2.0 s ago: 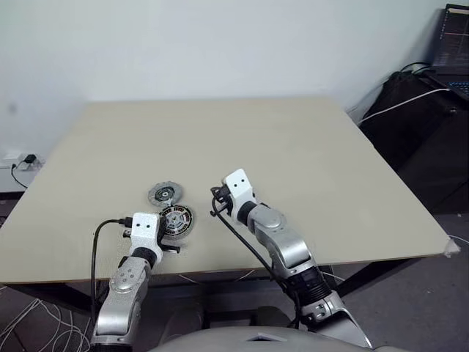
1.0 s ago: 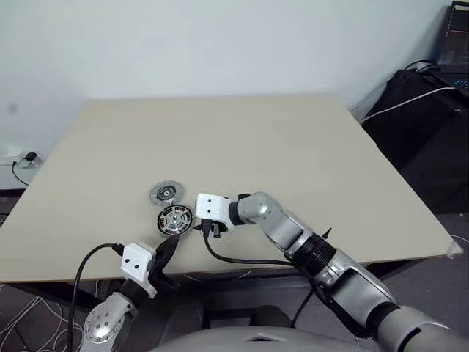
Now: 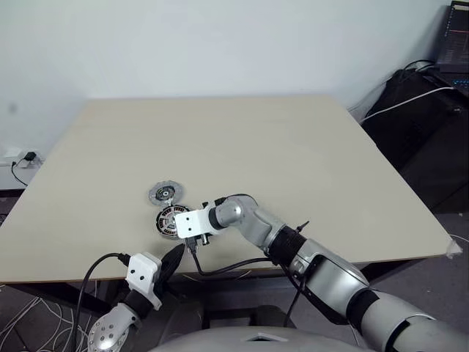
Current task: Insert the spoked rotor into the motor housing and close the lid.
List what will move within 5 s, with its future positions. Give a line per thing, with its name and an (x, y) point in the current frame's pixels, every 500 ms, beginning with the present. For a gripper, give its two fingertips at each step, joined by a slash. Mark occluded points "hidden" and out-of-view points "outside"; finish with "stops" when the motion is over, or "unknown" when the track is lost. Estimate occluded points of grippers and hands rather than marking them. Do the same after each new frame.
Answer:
round metal motor housing: (174, 222) (174, 220) (176, 218) (178, 216) (185, 211) (199, 208) (219, 206) (238, 205) (215, 218) (211, 216) (211, 217)
spoked rotor: (174, 220) (174, 218) (176, 216) (178, 214) (185, 209) (192, 206) hidden hidden (218, 216) (210, 215) (211, 216)
round grey motor lid: (166, 193) (171, 191) (180, 188) (186, 186) (199, 182) (210, 180) (227, 180) (243, 180) (233, 194) stops
left gripper: (182, 244)/(185, 245) (183, 243)/(186, 244) (184, 241)/(187, 242) (185, 242)/(188, 243) (185, 244)/(188, 245) (188, 243)/(191, 244) (191, 242)/(194, 243) (193, 241)/(196, 242) stops
right gripper: (184, 229)/(184, 221) (182, 231)/(182, 215) (182, 232)/(181, 209) (183, 231)/(183, 207) (188, 227)/(187, 204) (201, 224)/(201, 201) (220, 223)/(220, 199) (238, 222)/(240, 197) (215, 232)/(218, 210) (209, 230)/(212, 209) (219, 227)/(220, 216)

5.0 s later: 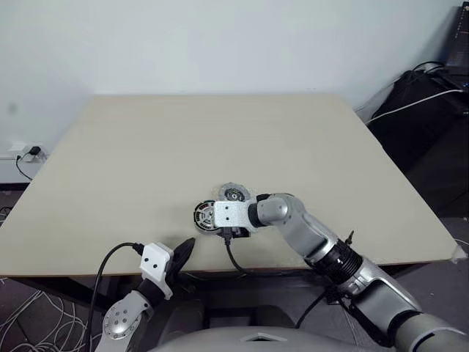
round metal motor housing: (211, 217) (211, 217) (212, 216) (219, 214) (226, 214) (227, 216) (224, 218) stops
spoked rotor: (211, 216) (211, 216) (212, 214) (219, 212) (228, 212) (228, 214) (224, 216) stops
round grey motor lid: (234, 196) (234, 196) (236, 194) (246, 199) (256, 207) (258, 212) (255, 213) (259, 221) stops
left gripper: (192, 238)/(195, 239) (191, 237)/(194, 238) (192, 236)/(195, 238) (193, 236)/(196, 238) (195, 238)/(198, 239) (196, 238)/(199, 239) (196, 235)/(199, 236) (197, 233)/(200, 235) (193, 226)/(196, 227) stops
right gripper: (219, 227)/(220, 216) (215, 229)/(215, 213) (214, 230)/(214, 208) (218, 229)/(222, 205) (222, 227)/(231, 204) (220, 227)/(232, 205) (215, 228)/(229, 205) (211, 206)/(230, 190) (258, 215)/(277, 198) (276, 229)/(283, 222) (276, 231)/(280, 226)

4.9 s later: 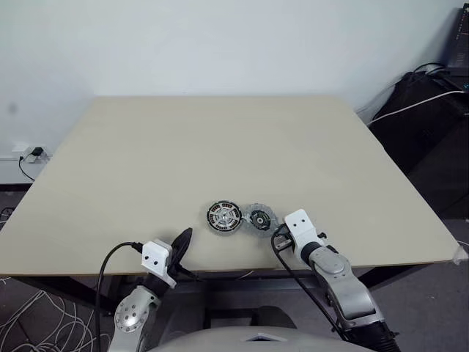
round grey motor lid: (261, 220) (260, 219) (253, 208) (242, 204) (231, 209) (223, 212) (223, 212) (222, 213) (223, 211) (223, 216) (223, 216)
right gripper: (276, 231)/(280, 226) (277, 229)/(280, 225) (263, 214)/(265, 210) (246, 205)/(249, 203) (233, 208)/(237, 205) (223, 207)/(231, 200) (218, 210)/(229, 200) (213, 212)/(228, 200) (212, 213)/(228, 199) (213, 219)/(229, 202) (213, 219)/(229, 202)

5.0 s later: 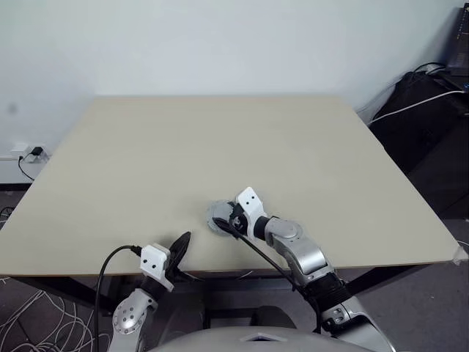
left gripper: (188, 232)/(191, 233) (188, 231)/(191, 232) (188, 229)/(191, 231) (188, 229)/(191, 230) (184, 206)/(187, 207) (193, 202)/(195, 204) (204, 207)/(206, 209) (211, 208)/(213, 211) (215, 207)/(216, 210) stops
right gripper: (213, 219)/(229, 202) (213, 219)/(229, 202) (213, 219)/(229, 202) (213, 218)/(229, 202) (213, 218)/(229, 202) (213, 218)/(229, 202) (213, 218)/(229, 202) (213, 219)/(231, 202) (214, 222)/(234, 203) (225, 228)/(244, 208) (238, 214)/(259, 203)

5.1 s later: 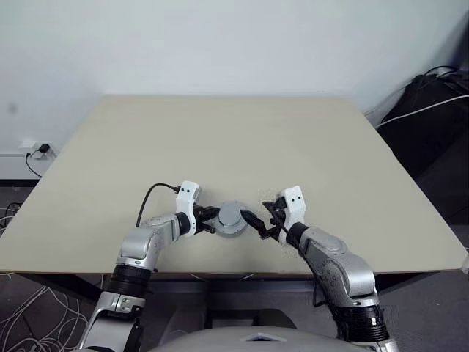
round metal motor housing: (231, 221) (231, 221) (228, 222) (227, 222) (226, 222) (225, 221) (225, 221) (225, 218) (222, 214) (209, 211) (202, 219)
round grey motor lid: (231, 216) (231, 217) (228, 218) (227, 218) (226, 217) (225, 217) (225, 216) (225, 213) (221, 209) (208, 207) (201, 214)
left gripper: (218, 208)/(220, 210) (218, 209)/(220, 211) (216, 210)/(218, 213) (215, 210)/(216, 213) (213, 210)/(214, 213) (213, 210)/(213, 213) (207, 203)/(208, 206) (194, 204)/(196, 207) (192, 219)/(193, 224) (198, 212)/(199, 221) (199, 207)/(199, 219)
right gripper: (240, 210)/(262, 202) (234, 220)/(239, 217) (230, 216)/(237, 220) (228, 217)/(237, 223) (228, 219)/(236, 225) (230, 222)/(237, 227) (232, 222)/(238, 227) (234, 218)/(239, 224) (231, 213)/(236, 219) (220, 211)/(226, 218) (214, 218)/(219, 224)

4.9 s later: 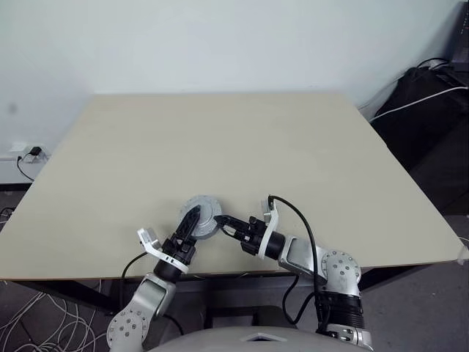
round metal motor housing: (202, 219) (202, 219) (197, 215) (174, 205) (163, 197) (168, 190) (173, 183) (170, 185) stops
round grey motor lid: (201, 214) (202, 213) (196, 210) (173, 202) (163, 194) (168, 186) (173, 179) (170, 182) stops
left gripper: (199, 205)/(199, 219) (198, 216)/(199, 221) (193, 213)/(194, 219) (171, 203)/(172, 209) (162, 192)/(163, 200) (168, 182)/(168, 191) (174, 172)/(174, 183) (168, 186)/(177, 195) (162, 203)/(183, 209) (155, 216)/(186, 218) (148, 210)/(181, 212)
right gripper: (214, 218)/(219, 224) (215, 216)/(219, 223) (217, 210)/(221, 215) (224, 213)/(241, 203) (226, 220)/(248, 201) (230, 223)/(252, 204) (233, 225)/(255, 208) (240, 222)/(264, 207) (250, 219)/(276, 207) (259, 217)/(287, 207) (263, 214)/(292, 206)

